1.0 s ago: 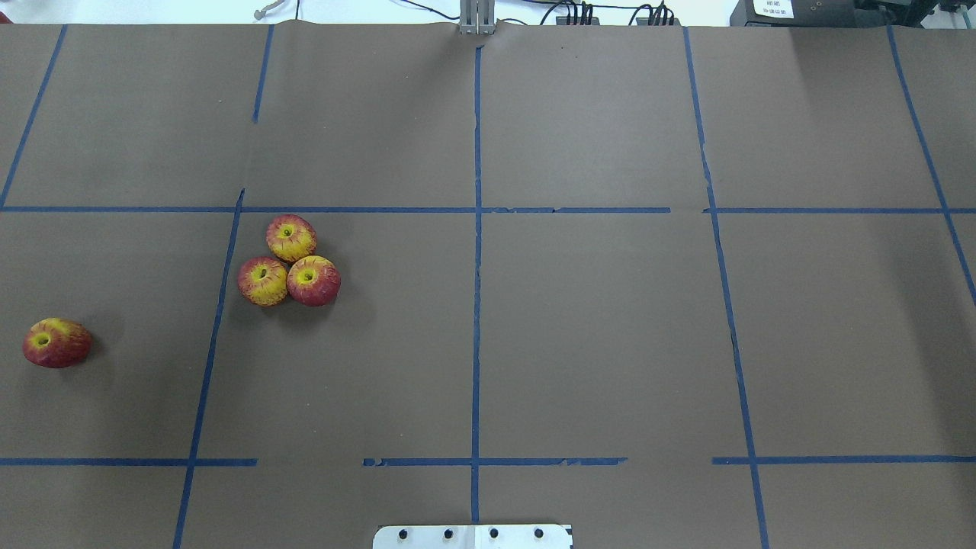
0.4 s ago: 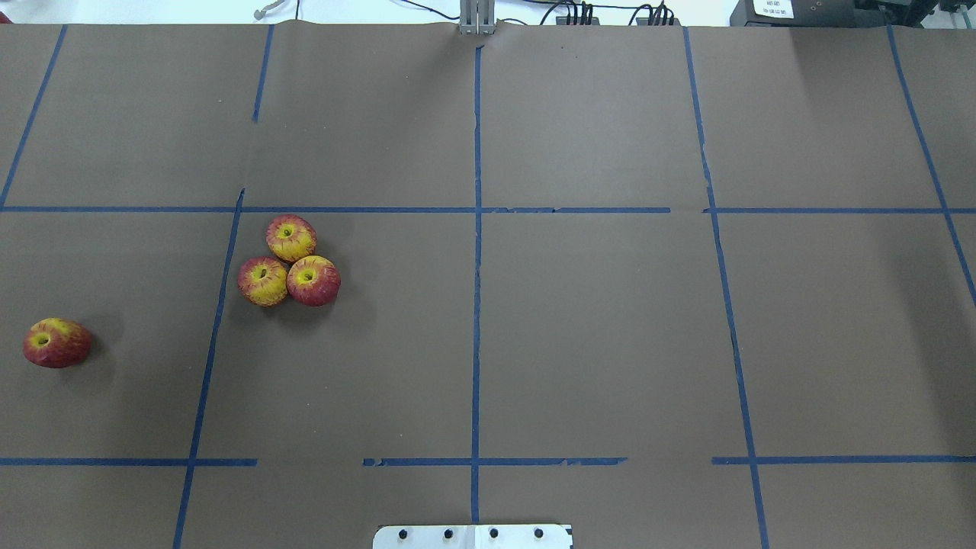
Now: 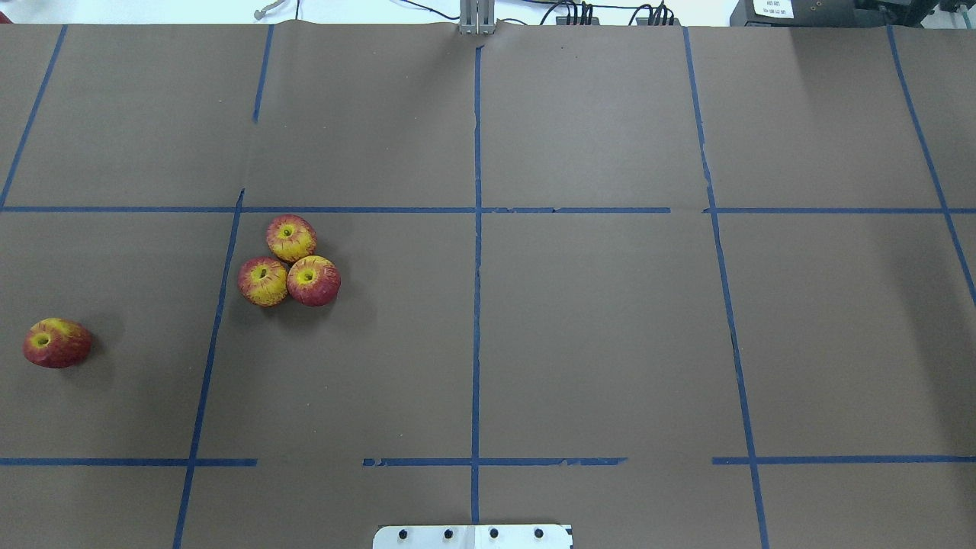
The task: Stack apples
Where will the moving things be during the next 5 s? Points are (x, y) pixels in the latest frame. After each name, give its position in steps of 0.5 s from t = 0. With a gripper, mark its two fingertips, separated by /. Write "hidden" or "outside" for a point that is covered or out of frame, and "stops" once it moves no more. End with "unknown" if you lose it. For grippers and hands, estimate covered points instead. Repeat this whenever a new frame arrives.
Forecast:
red and yellow apple: (56, 343) (56, 343) (56, 343) (56, 343) (56, 343) (72, 332) (172, 266) (230, 252) (270, 252) (274, 256) (277, 260)
robot's left gripper: outside outside (6, 303)/(61, 305) (19, 326)/(74, 329) (40, 340)/(88, 344) (62, 333)/(104, 334) (159, 269)/(204, 264) (234, 259)/(279, 252) (255, 260)/(299, 254) (261, 270)/(305, 265) (255, 267)/(311, 261)

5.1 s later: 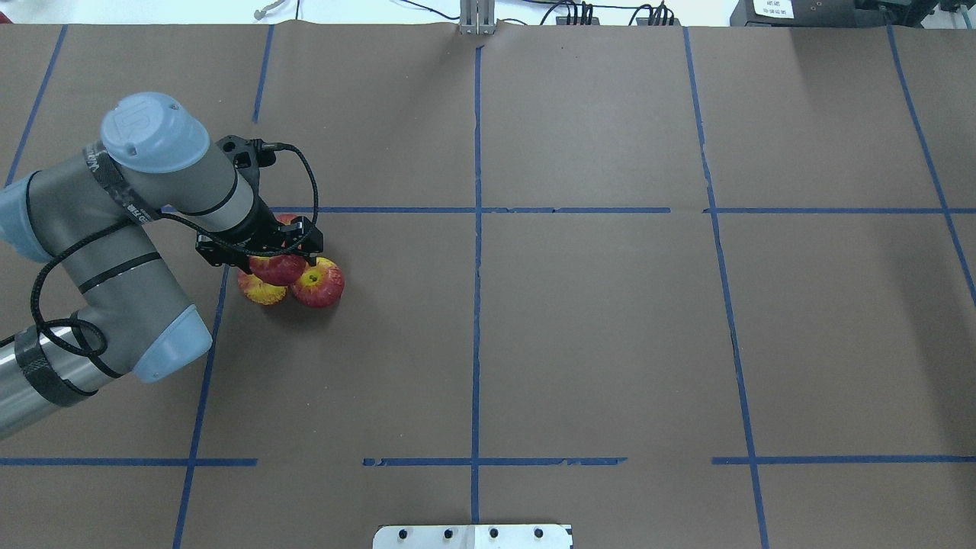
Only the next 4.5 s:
robot's left gripper: (254, 267)/(311, 260) (231, 238)/(291, 230) (75, 173)/(144, 176) outside outside outside outside outside outside outside

